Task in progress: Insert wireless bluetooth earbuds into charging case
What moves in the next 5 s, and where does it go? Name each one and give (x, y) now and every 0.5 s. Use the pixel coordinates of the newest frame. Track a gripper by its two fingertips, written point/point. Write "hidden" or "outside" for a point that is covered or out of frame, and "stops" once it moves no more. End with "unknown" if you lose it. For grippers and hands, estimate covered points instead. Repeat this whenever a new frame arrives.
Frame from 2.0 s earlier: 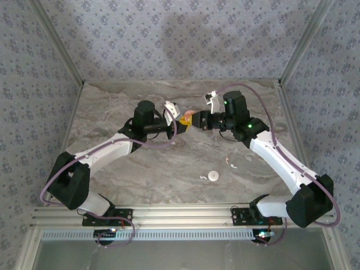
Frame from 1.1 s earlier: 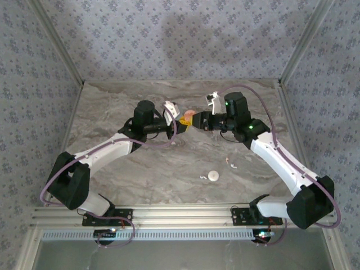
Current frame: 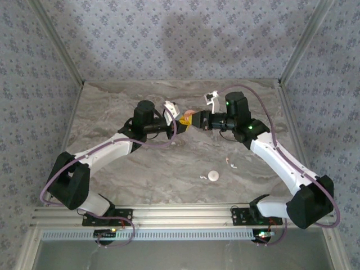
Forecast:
pink charging case: (189, 116) (188, 116) (188, 120) (185, 128) (184, 131) (184, 131) (184, 131) (184, 130) (185, 127) (187, 125) (188, 123)
pink earbud: hidden hidden (188, 121) (185, 130) (184, 133) (184, 133) (184, 133) (184, 132) (185, 129) (187, 127) (188, 125)
pink earbud: (227, 161) (227, 161) (227, 161) (227, 161) (227, 161) (227, 161) (227, 161) (226, 157) (219, 145) (206, 132) (192, 119)
robot's left gripper: (189, 119)/(191, 122) (189, 119)/(190, 122) (188, 123)/(189, 126) (184, 132)/(185, 134) (183, 134)/(184, 136) (183, 133)/(184, 136) (183, 133)/(184, 136) (183, 133)/(184, 136) (185, 130)/(186, 133) (188, 126)/(189, 129) (188, 126)/(189, 129)
robot's right gripper: (188, 119)/(191, 119) (187, 120)/(190, 119) (195, 120)/(199, 120) (214, 140)/(220, 141) (223, 159)/(230, 159) (224, 160)/(231, 159) (224, 160)/(229, 160) (225, 159)/(229, 159) (220, 140)/(223, 141) (203, 118)/(206, 118) (193, 115)/(196, 115)

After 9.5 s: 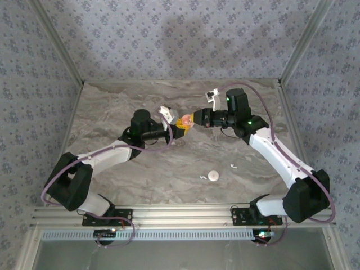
pink charging case: (188, 121) (188, 121) (187, 120) (187, 120) (187, 121) (188, 124) (188, 127) (189, 129) (190, 130) (194, 123) (204, 122)
robot's left gripper: (188, 124)/(189, 126) (187, 124)/(189, 126) (187, 124)/(188, 126) (187, 123)/(188, 126) (187, 124)/(188, 127) (188, 127)/(189, 130) (188, 133)/(188, 136) (188, 134)/(189, 137) (188, 131)/(188, 134) (192, 124)/(193, 126) (204, 125)/(206, 125)
robot's right gripper: (190, 117)/(192, 117) (190, 119)/(193, 118) (192, 116)/(195, 115) (192, 118)/(195, 118) (190, 119)/(193, 119) (197, 119)/(203, 112) (190, 142)/(191, 124) (190, 142)/(190, 127) (197, 148)/(197, 135) (207, 131)/(215, 125) (223, 128)/(232, 131)

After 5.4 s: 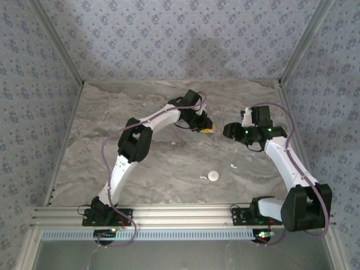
white charging case: (213, 175) (213, 175) (213, 175) (213, 175) (213, 175) (213, 175) (215, 176) hidden (186, 116) (183, 117) (181, 119)
robot's left gripper: (210, 131)/(212, 130) (206, 136)/(210, 134) (198, 133)/(206, 131) (175, 138)/(184, 138) (163, 145)/(171, 145) (162, 145)/(170, 144) (162, 143)/(170, 143) (166, 121)/(173, 124) (173, 118)/(178, 126) (178, 116)/(182, 124) (180, 118)/(183, 122)
robot's right gripper: (224, 132)/(233, 136) (225, 135)/(233, 139) (226, 136)/(236, 140) (212, 158)/(224, 160) (207, 174)/(221, 173) (208, 177)/(220, 175) (211, 179)/(220, 178) (199, 140)/(208, 140) (182, 118)/(189, 118) (178, 118)/(184, 118) (176, 119)/(182, 119)

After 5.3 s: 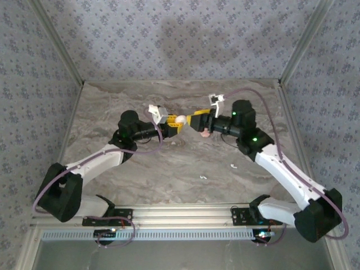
white charging case: (181, 120) (186, 126) (187, 127) (189, 128) (190, 131) (188, 135) stops
robot's left gripper: (181, 120)/(183, 124) (187, 126)/(187, 129) (188, 127)/(188, 131) (189, 126)/(189, 133) (185, 129)/(185, 140) (187, 134)/(186, 145) (188, 135)/(187, 144) (188, 137)/(187, 142) (188, 137)/(188, 142) stops
robot's right gripper: (187, 118)/(194, 114) (196, 129)/(197, 119) (189, 131)/(189, 123) (189, 130)/(189, 126) (192, 135)/(192, 131) (189, 139)/(189, 136) (188, 140)/(188, 137) (188, 140)/(188, 135) (190, 137)/(191, 126) (189, 139)/(189, 126) (191, 136)/(193, 123)

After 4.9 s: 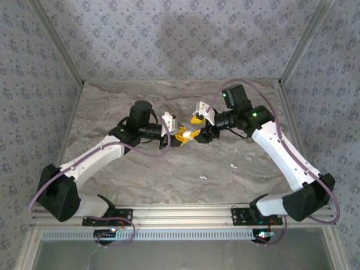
white charging case: (188, 136) (189, 133) (186, 134) (179, 138) (174, 139) (173, 138) (172, 138) (172, 137) (172, 135) (173, 132) (177, 131)
robot's left gripper: (189, 135)/(188, 139) (189, 135)/(188, 139) (189, 134)/(189, 138) (180, 140)/(180, 143) (173, 141)/(174, 144) (172, 141)/(174, 144) (172, 141)/(174, 144) (172, 141)/(173, 143) (171, 137)/(172, 139) (172, 133)/(174, 136) (178, 134)/(180, 136)
robot's right gripper: (191, 136)/(192, 123) (198, 127)/(201, 116) (198, 125)/(202, 114) (200, 144)/(207, 141) (200, 173)/(208, 169) (199, 179)/(205, 175) (201, 178)/(205, 175) (204, 176)/(207, 174) (197, 155)/(200, 155) (197, 139)/(201, 139) (195, 128)/(198, 127)

